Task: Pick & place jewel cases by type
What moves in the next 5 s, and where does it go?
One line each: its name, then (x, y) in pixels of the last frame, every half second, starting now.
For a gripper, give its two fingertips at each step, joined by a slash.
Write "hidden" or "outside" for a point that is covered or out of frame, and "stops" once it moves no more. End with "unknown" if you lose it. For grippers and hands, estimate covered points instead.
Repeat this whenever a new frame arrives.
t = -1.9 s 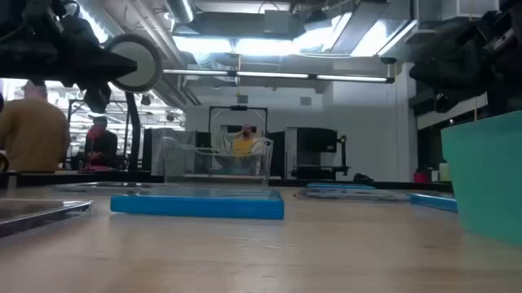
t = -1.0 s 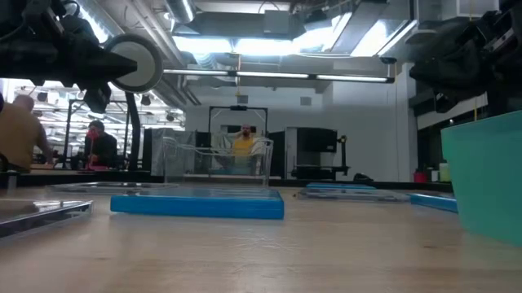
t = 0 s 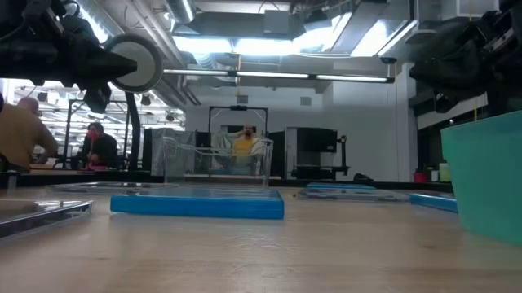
robot's left gripper: (137, 68)/(137, 68) (137, 68)/(137, 68) (142, 72)/(142, 72) (144, 49)/(144, 49) outside outside (177, 34)/(177, 33) (129, 81)/(129, 81) (115, 136)/(114, 136) (111, 183)/(111, 183) (124, 181)/(129, 180)
robot's right gripper: (410, 76)/(409, 78) (410, 76)/(409, 77) (410, 76)/(409, 77) (413, 45)/(411, 47) outside outside (367, 83)/(367, 83) (351, 132)/(351, 132) (310, 182)/(310, 182) (308, 210)/(308, 210) (288, 212)/(288, 212)

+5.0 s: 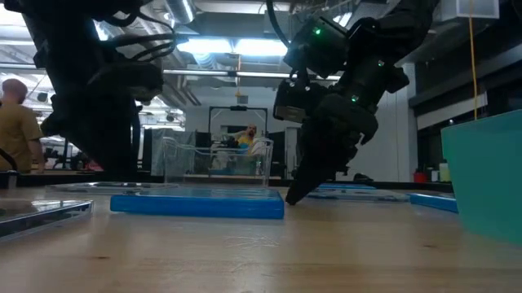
translucent blue disc case: (204, 202) (201, 202) (205, 202) (209, 202) (210, 198) (210, 179) (214, 153) (206, 155) (204, 65) (204, 38) (210, 27)
robot's left gripper: (124, 181)/(129, 180) (143, 179)/(162, 172) (147, 198)/(171, 189) (165, 200)/(190, 188) (172, 195)/(197, 182) (204, 143)/(226, 123) (209, 146)/(227, 129) (201, 138)/(203, 136) (199, 47)/(200, 46) (197, 25)/(197, 23) (202, 11)/(203, 9)
robot's right gripper: (288, 212)/(288, 212) (282, 212)/(282, 212) (283, 213)/(283, 213) (285, 214)/(285, 214) (285, 214)/(285, 214) (282, 212)/(282, 212) (282, 211)/(282, 211) (314, 190)/(314, 190) (316, 59)/(315, 60) outside/(293, 3) outside/(259, 19)

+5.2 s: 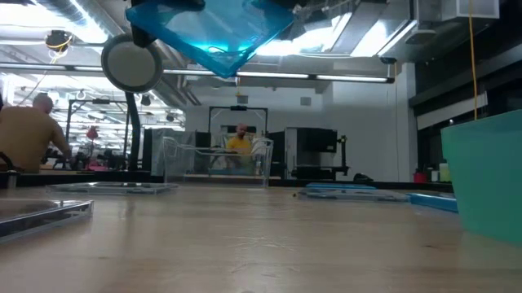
translucent blue disc case: (212, 23) (216, 20) (227, 19) (241, 18) hidden (404, 2) (481, 23) hidden hidden hidden hidden
robot's left gripper: (202, 11)/(203, 9) (207, 10)/(207, 7) outside outside outside outside outside outside outside stops
robot's right gripper: outside/(251, 14) outside/(250, 8) outside outside outside outside outside outside outside outside outside

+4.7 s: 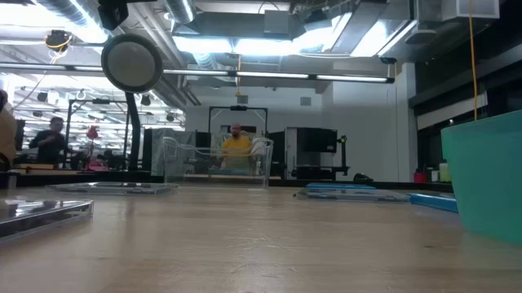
robot's left gripper: outside outside outside outside outside (162, 3)/outside (162, 4)/outside (168, 10)/outside (197, 14)/outside (210, 64)/(216, 53) (238, 101)/(245, 92)
robot's right gripper: outside outside outside outside outside outside outside outside/(520, 50) (380, 98)/(379, 102) (411, 159)/(411, 160) (405, 178)/(405, 178)

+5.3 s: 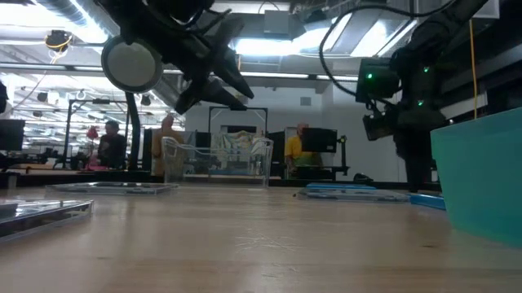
clear jewel case: (353, 195) (346, 194) (319, 193) (317, 193) (312, 193) (312, 193) (313, 186) (316, 171) (320, 166) (325, 160) (325, 160)
robot's left gripper: (244, 108)/(252, 99) (240, 113)/(247, 104) (240, 150)/(250, 142) (254, 179)/(269, 165) (255, 197)/(275, 179) (264, 192)/(283, 172) (273, 183)/(291, 163) (285, 145)/(300, 123) (295, 132)/(309, 109) (297, 137)/(311, 114) (288, 165)/(306, 144)
robot's right gripper: (409, 195)/(409, 195) (391, 203)/(391, 203) (368, 205)/(368, 205) (359, 203)/(359, 203) (352, 200)/(352, 200) (352, 200)/(352, 200) (355, 201)/(355, 201) (356, 202)/(356, 202) (355, 202)/(355, 202) (355, 201)/(355, 202) (351, 200)/(351, 200)

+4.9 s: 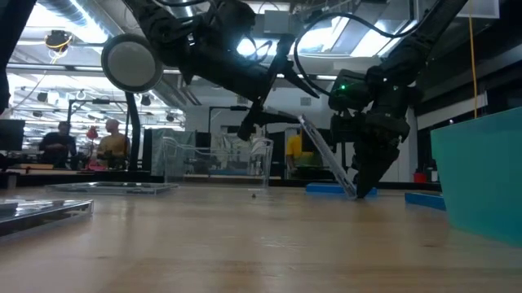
clear jewel case: (328, 158) (315, 170) (313, 169) (312, 160) (296, 128) hidden hidden hidden hidden hidden hidden
robot's left gripper: (302, 138)/(317, 115) (305, 176)/(323, 153) (304, 171)/(319, 153) (308, 154)/(314, 147) (279, 130)/(280, 129) (263, 52)/(263, 51) outside outside outside outside outside
robot's right gripper: (355, 201)/(355, 202) (352, 200)/(351, 200) (352, 200)/(352, 200) (364, 203)/(364, 204) (367, 177)/(366, 177) (338, 118)/(338, 119) (319, 88)/(319, 90) stops

